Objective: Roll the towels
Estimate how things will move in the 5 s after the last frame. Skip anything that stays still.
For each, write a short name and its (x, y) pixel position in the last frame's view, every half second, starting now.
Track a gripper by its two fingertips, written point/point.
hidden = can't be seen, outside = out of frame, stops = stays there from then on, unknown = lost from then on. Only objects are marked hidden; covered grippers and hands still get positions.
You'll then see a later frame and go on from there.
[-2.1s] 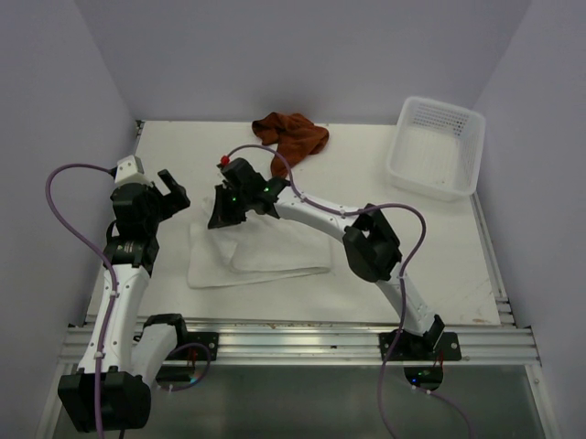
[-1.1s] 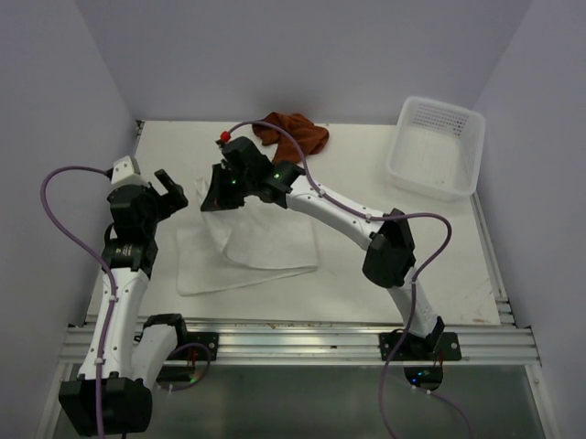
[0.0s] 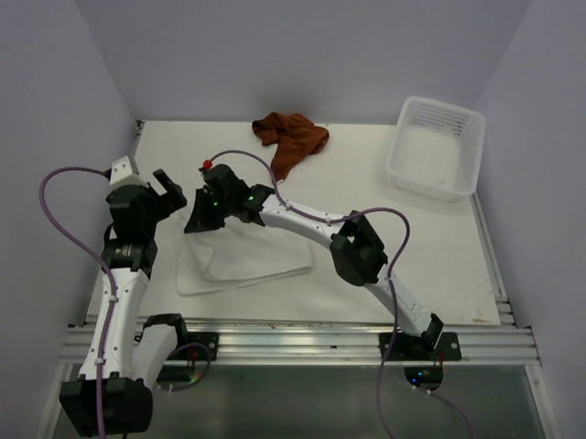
white towel: (242, 250) (238, 251) (238, 251) (238, 251) (238, 251) (238, 251) (245, 251) (252, 252) (256, 253) stops
robot's left gripper: (148, 202)/(178, 187) (146, 201)/(177, 186) (147, 201)/(177, 187) (164, 201)/(193, 190) (176, 202)/(203, 192) (180, 203)/(207, 194) (183, 203)/(211, 195) (269, 193)/(298, 195) (306, 212)/(333, 218) (309, 214)/(331, 217) (308, 220)/(326, 223)
robot's right gripper: (187, 231)/(187, 231) (174, 233)/(190, 235) (222, 224)/(236, 226) (306, 229)/(320, 232) (308, 249)/(323, 252) (301, 252)/(314, 255) (304, 266)/(305, 266) (316, 269)/(317, 269) stops

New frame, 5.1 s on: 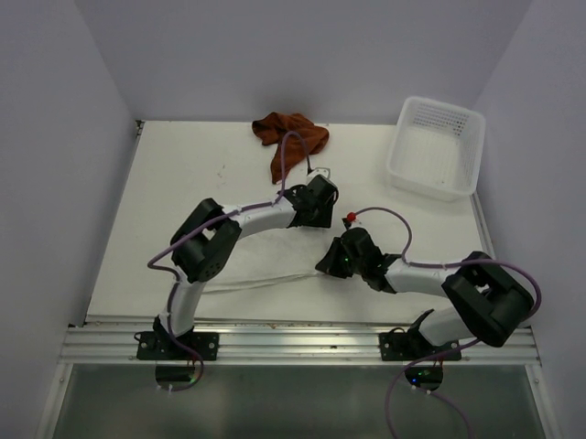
white towel: (259, 253) (265, 253) (269, 255) (270, 260) (268, 260) (266, 262) (263, 262) (260, 262) (258, 262) stops
robot's left gripper: (308, 220)/(326, 222) (319, 219)/(322, 219) (324, 220)/(325, 220) (330, 220)/(331, 220) (327, 216)/(327, 216) (319, 221)/(320, 221) (313, 220)/(314, 220) (303, 210)/(304, 210) (300, 211)/(301, 211) stops
robot's right gripper: (318, 267)/(319, 267) (329, 267)/(331, 267) (336, 269)/(337, 269) (344, 270)/(345, 270) (339, 268)/(341, 267) (334, 271)/(335, 270) (329, 274)/(333, 270) (316, 289)/(333, 278) (330, 249)/(337, 248) (323, 231)/(333, 233) (321, 246)/(330, 248)

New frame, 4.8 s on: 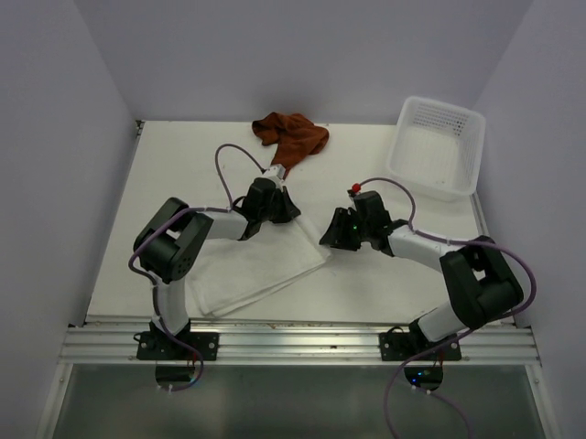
white towel: (256, 263) (253, 263) (249, 263) (251, 266) (252, 269) (254, 272) (252, 273) (249, 276) stops
robot's left gripper: (297, 211)/(298, 211) (296, 212)/(297, 212) (294, 213)/(295, 213) (294, 215)/(295, 215) (293, 216)/(297, 215) (288, 204)/(297, 203) (305, 210)/(313, 209) (309, 230)/(316, 229) (303, 236)/(310, 235) stops
robot's right gripper: (320, 241)/(330, 244) (320, 248)/(329, 250) (311, 258)/(316, 258) (319, 258)/(320, 258) (324, 261)/(325, 260) (326, 266)/(327, 265) (321, 269)/(322, 268) (320, 271)/(321, 270) (317, 275)/(322, 268) (305, 278)/(323, 264) (327, 254)/(336, 252)

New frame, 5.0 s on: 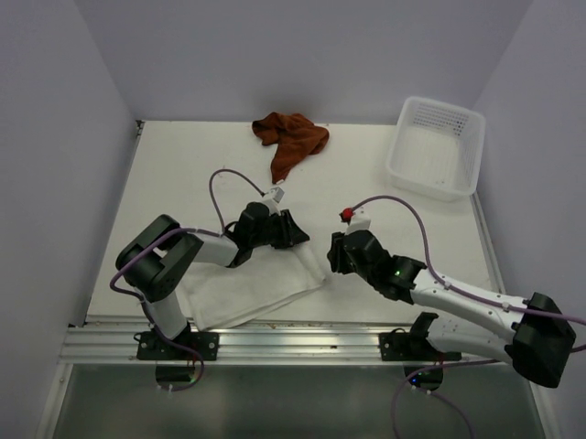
robot's left gripper: (301, 238)/(308, 237) (300, 239)/(306, 238) (296, 240)/(303, 239) (295, 239)/(302, 238) (298, 228)/(305, 227) (298, 226)/(305, 225) (301, 218)/(308, 218) (310, 224)/(317, 224) (304, 241)/(311, 240) stops
robot's right gripper: (327, 255)/(337, 253) (314, 272)/(324, 270) (306, 277)/(317, 275) (308, 277)/(309, 277) (318, 276)/(318, 276) (322, 273)/(322, 272) (320, 274)/(321, 274) (309, 276)/(309, 276) (310, 278)/(311, 278) (306, 282)/(313, 272) (322, 278)/(339, 269)

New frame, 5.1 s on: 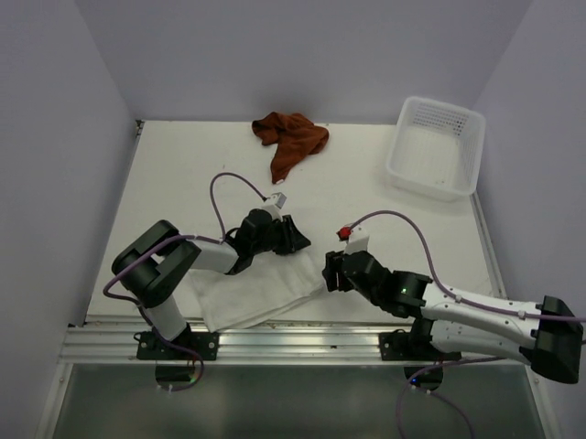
robot's left gripper: (302, 242)/(309, 242) (301, 242)/(308, 242) (301, 242)/(308, 241) (313, 216)/(321, 215) (311, 223)/(320, 222) (304, 237)/(313, 237) (302, 240)/(310, 240) (301, 240)/(309, 240) (301, 240)/(309, 240) (300, 241)/(308, 241) (295, 239)/(303, 239)
robot's right gripper: (322, 273)/(340, 267) (309, 284)/(324, 281) (313, 282)/(316, 282) (329, 271)/(332, 270) (309, 275)/(312, 273) (309, 279)/(311, 277) (309, 280)/(311, 278) (304, 283)/(321, 270) (312, 275)/(333, 269) (301, 280)/(314, 278) (302, 280)/(303, 280)

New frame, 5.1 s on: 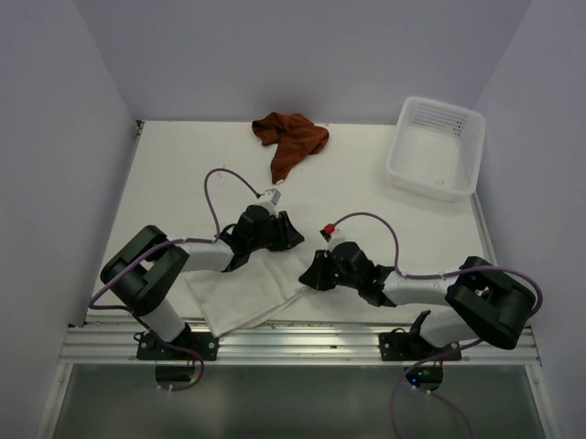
white towel: (247, 285) (271, 275) (268, 278) (264, 281) (264, 282) (264, 283) (265, 284) (264, 286) stops
robot's left gripper: (294, 237)/(303, 237) (295, 216)/(306, 216) (295, 213)/(306, 212) (298, 224)/(308, 224) (295, 235)/(305, 235) (296, 236)/(305, 236) (295, 237)/(304, 237) (293, 239)/(302, 239) (293, 239)/(302, 239) (292, 240)/(302, 239) (293, 231)/(305, 231)
robot's right gripper: (301, 279)/(302, 279) (324, 268)/(325, 268) (318, 269)/(319, 268) (305, 274)/(306, 273) (306, 277)/(308, 275) (299, 282)/(313, 271) (309, 272)/(331, 263) (302, 274)/(321, 271) (302, 277)/(311, 276) (304, 277)/(311, 275) (312, 275)/(319, 271)

